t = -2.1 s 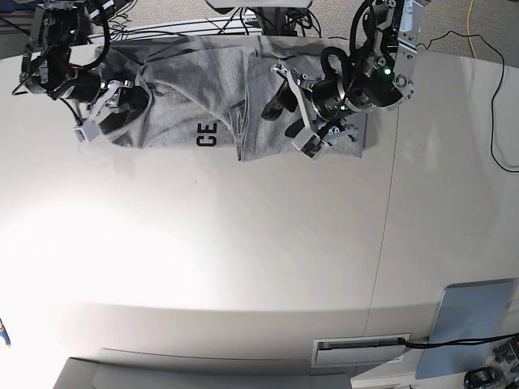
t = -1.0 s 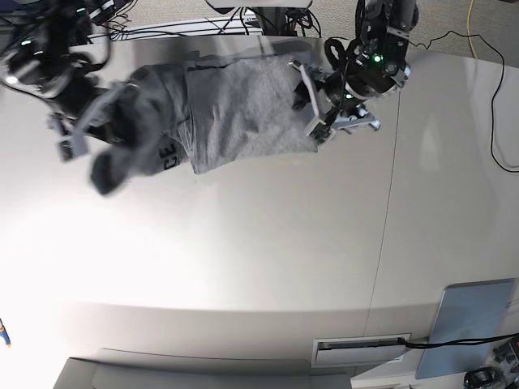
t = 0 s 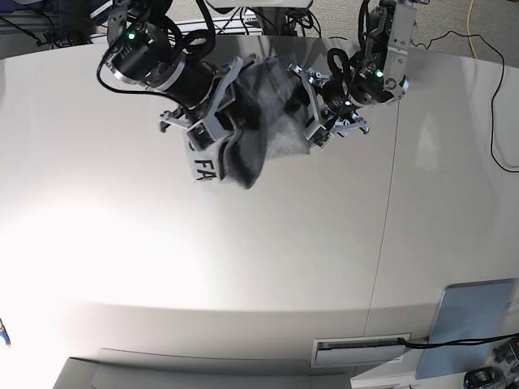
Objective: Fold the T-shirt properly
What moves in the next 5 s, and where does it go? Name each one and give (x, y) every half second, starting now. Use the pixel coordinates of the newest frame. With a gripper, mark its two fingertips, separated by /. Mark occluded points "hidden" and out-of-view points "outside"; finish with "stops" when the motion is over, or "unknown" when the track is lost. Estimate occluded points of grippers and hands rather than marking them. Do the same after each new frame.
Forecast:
grey T-shirt with black lettering: (247, 118) (248, 116) (248, 116) (248, 118) (249, 127) (251, 133) (255, 132) (255, 132) (254, 132) stops
robot's left gripper: (309, 128)/(290, 113) (320, 138)/(300, 123) (308, 120)/(305, 117) (274, 77)/(272, 75) (300, 114)/(298, 113) (324, 183)/(322, 182) (350, 184)/(333, 177) (330, 149)/(316, 145) (324, 178)/(313, 176) (331, 182)/(317, 179) (306, 179)/(293, 170)
robot's right gripper: (254, 117)/(251, 119) (285, 101)/(268, 116) (195, 154)/(185, 159) (191, 180)/(190, 180) (182, 154)/(182, 154) (192, 96)/(191, 97) (194, 87)/(193, 87) (190, 88)/(190, 88) stops

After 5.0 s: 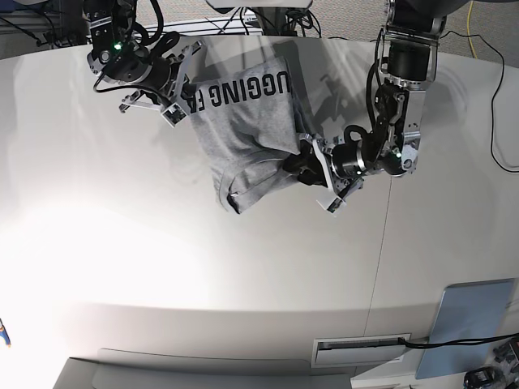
grey T-shirt with black lettering: (250, 131) (259, 136) (272, 148) (272, 147) (273, 146) (277, 147) (281, 147) stops
robot's left gripper: (306, 179)/(293, 170) (322, 193)/(320, 193) (336, 213)/(335, 213) (345, 223)/(326, 215) (362, 178)/(358, 177) (342, 204)/(340, 203) (351, 212)/(348, 211) (357, 169)/(355, 168) (323, 189)/(321, 188) (342, 172)/(340, 172) (393, 163)/(391, 163)
robot's right gripper: (187, 89)/(187, 89) (187, 89)/(187, 89) (187, 89)/(186, 89) (190, 96)/(189, 96) (177, 141)/(177, 141) (233, 103)/(233, 103) (209, 119)/(208, 119) (198, 120)/(198, 120) (197, 119)/(197, 119) (195, 116)/(194, 116) (172, 106)/(172, 106)

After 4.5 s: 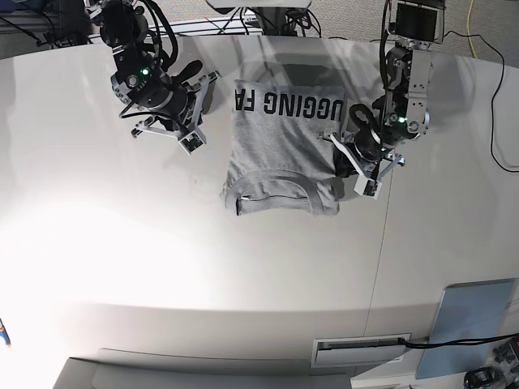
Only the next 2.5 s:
robot's left gripper: (342, 172)/(340, 172) (393, 163)/(391, 163) (424, 60)/(422, 60) outside outside unknown
robot's right gripper: (195, 116)/(194, 116) (172, 106)/(172, 106) (125, 23)/(124, 23) outside outside unknown

